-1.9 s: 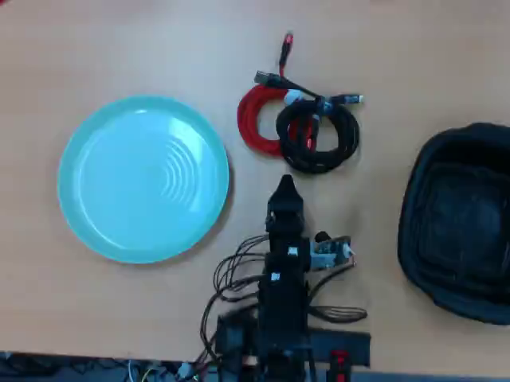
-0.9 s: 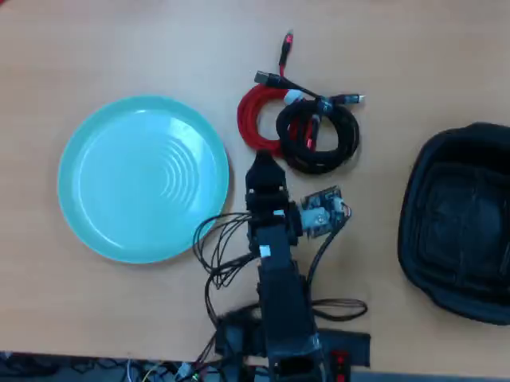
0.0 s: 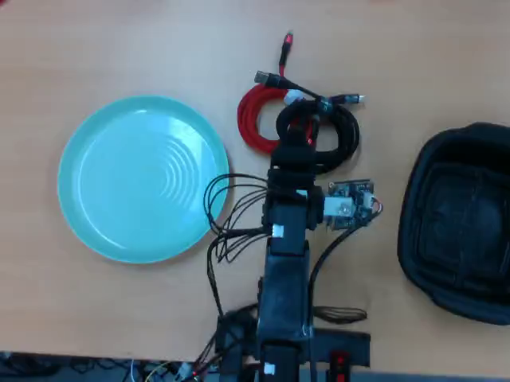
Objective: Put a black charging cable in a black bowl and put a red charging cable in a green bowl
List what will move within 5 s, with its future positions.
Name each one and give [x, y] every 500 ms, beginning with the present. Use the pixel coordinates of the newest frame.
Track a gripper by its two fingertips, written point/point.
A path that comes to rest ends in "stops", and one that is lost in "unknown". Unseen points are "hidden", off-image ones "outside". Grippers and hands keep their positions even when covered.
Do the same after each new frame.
black robot gripper: [296, 127]/[300, 129] [307, 116]/[306, 126] [305, 122]/[304, 137] [304, 128]/[302, 148] [302, 134]/[300, 159] [310, 137]/[305, 167] [311, 138]/[305, 167] [316, 140]/[310, 167] [318, 147]/[314, 164] [318, 152]/[316, 162] [316, 147]/[315, 157]

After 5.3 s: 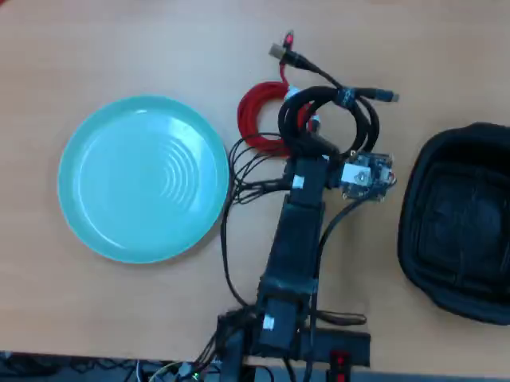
black coiled charging cable: [329, 117] [351, 124] [390, 144] [423, 163] [440, 187] [441, 197] [437, 193] [448, 222] [461, 246] stops
black bowl: [461, 223] [461, 223] [461, 223] [463, 224] [470, 231] [473, 236] stops
black robot gripper: [316, 139]/[315, 149] [336, 142]/[335, 150] [374, 160]/[372, 167] [405, 179]/[401, 185] [418, 205]/[413, 209] [419, 212]/[413, 217] [417, 206]/[411, 211] [425, 234]/[418, 238] [434, 257]/[426, 259] [436, 256]/[429, 258] [435, 253]/[428, 255]

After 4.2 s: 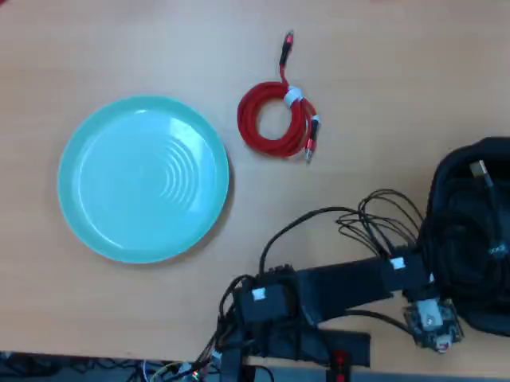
black coiled charging cable: [464, 247] [463, 244] [463, 241] [469, 238] [479, 235] [490, 232] [496, 230] [499, 227] [499, 225] stops
black bowl: [473, 236] [474, 235] [474, 235] [477, 232] [481, 227] [486, 222] [491, 219] [492, 217] [491, 214] stops
black robot gripper: [436, 258]/[429, 260] [436, 255]/[428, 257] [435, 252]/[428, 254] [442, 249]/[434, 251] [452, 246]/[445, 249] [463, 243]/[456, 246] [472, 241]/[465, 243] [482, 238]/[472, 241] [494, 234]/[480, 239] [506, 231]/[488, 237] [478, 173]/[461, 185]

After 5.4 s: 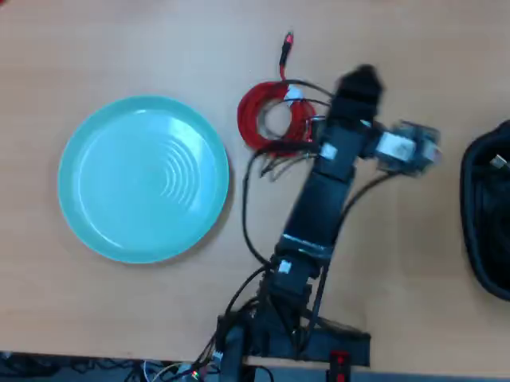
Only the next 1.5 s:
black robot gripper: [368, 67]/[360, 86] [278, 108]/[279, 135] [268, 110]/[271, 141] [260, 111]/[264, 145]

